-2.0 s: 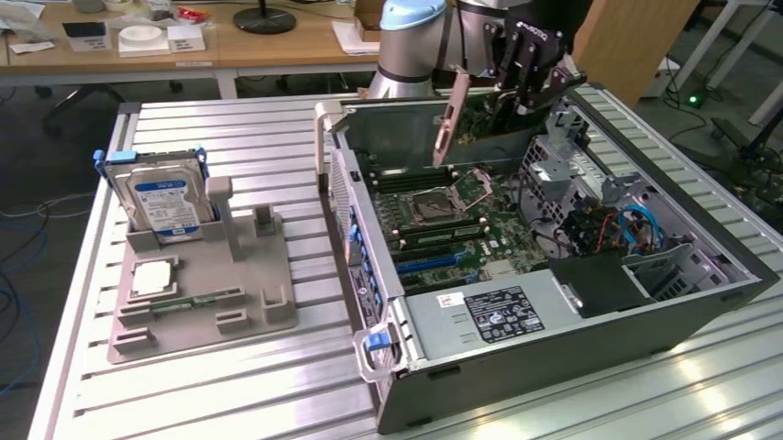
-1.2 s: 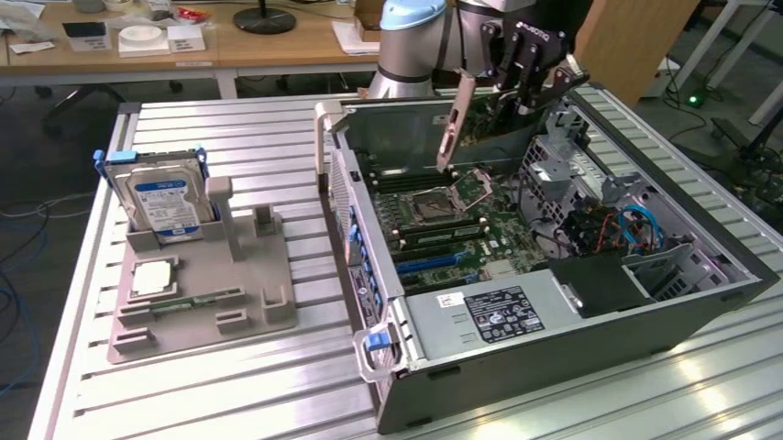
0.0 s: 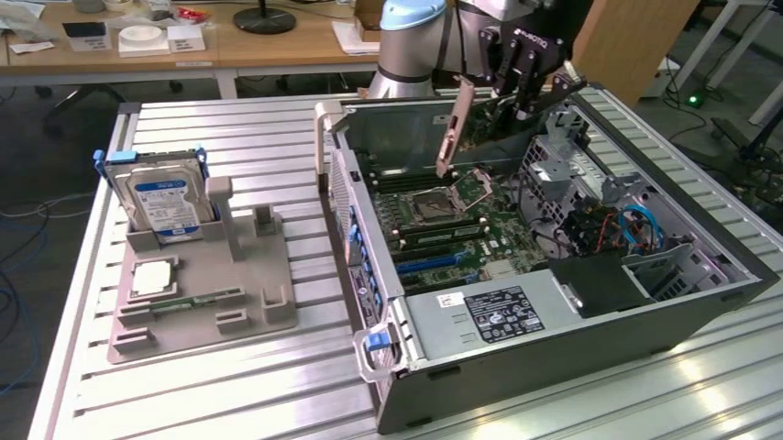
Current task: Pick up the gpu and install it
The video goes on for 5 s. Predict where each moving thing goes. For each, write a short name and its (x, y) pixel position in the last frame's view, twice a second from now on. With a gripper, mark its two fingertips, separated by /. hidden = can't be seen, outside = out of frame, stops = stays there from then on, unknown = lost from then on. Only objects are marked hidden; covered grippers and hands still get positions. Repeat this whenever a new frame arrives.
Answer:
graphics card: (495, 119) (493, 123) (491, 126) (490, 128) (489, 130) (488, 132) (487, 133) (484, 137) stops
gripper: (498, 122)/(509, 131) (497, 127)/(507, 136) (496, 132)/(506, 140) (496, 132)/(505, 141) (495, 133)/(504, 142) (494, 135)/(503, 144) (494, 137)/(502, 146) (492, 141)/(500, 150) (490, 143)/(498, 152) stops

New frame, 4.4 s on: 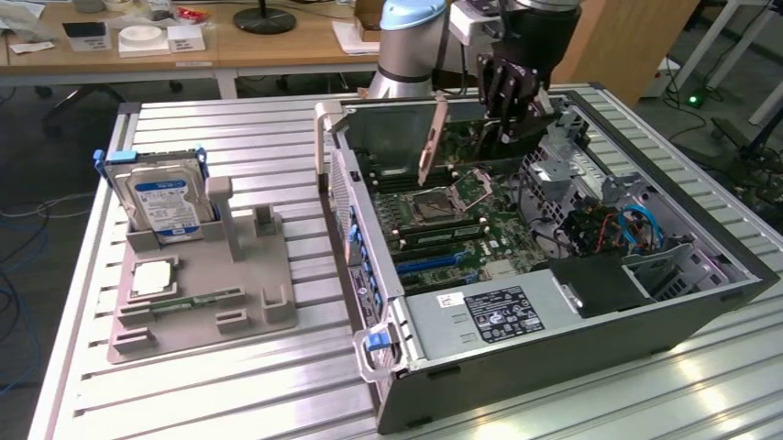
graphics card: (482, 141) (481, 142) (480, 143) (479, 145) (477, 147) (476, 150) (473, 154) (470, 158) (467, 162) (464, 167) (462, 171)
gripper: (490, 144)/(497, 153) (490, 147)/(496, 156) (490, 148)/(496, 157) (489, 148)/(496, 157) (488, 151)/(494, 161) (485, 155)/(492, 164) (485, 156)/(492, 165) (482, 161)/(488, 170) (473, 165)/(479, 175) (474, 170)/(479, 180) (470, 174)/(476, 184)

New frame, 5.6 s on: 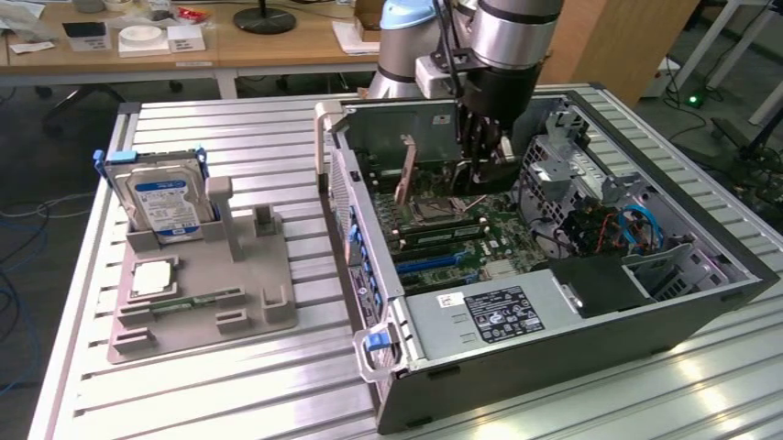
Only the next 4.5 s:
graphics card: (459, 177) (456, 183) (453, 189) (452, 195) (450, 201) (449, 205) (448, 208) (447, 210) (446, 213) (444, 218)
gripper: (467, 181)/(472, 191) (465, 186)/(470, 196) (459, 192)/(464, 202) (459, 198)/(464, 208) (458, 202)/(463, 212) (457, 205)/(461, 215) (457, 209)/(461, 219) (457, 212)/(462, 222) (455, 216)/(459, 226) (454, 220)/(458, 230)

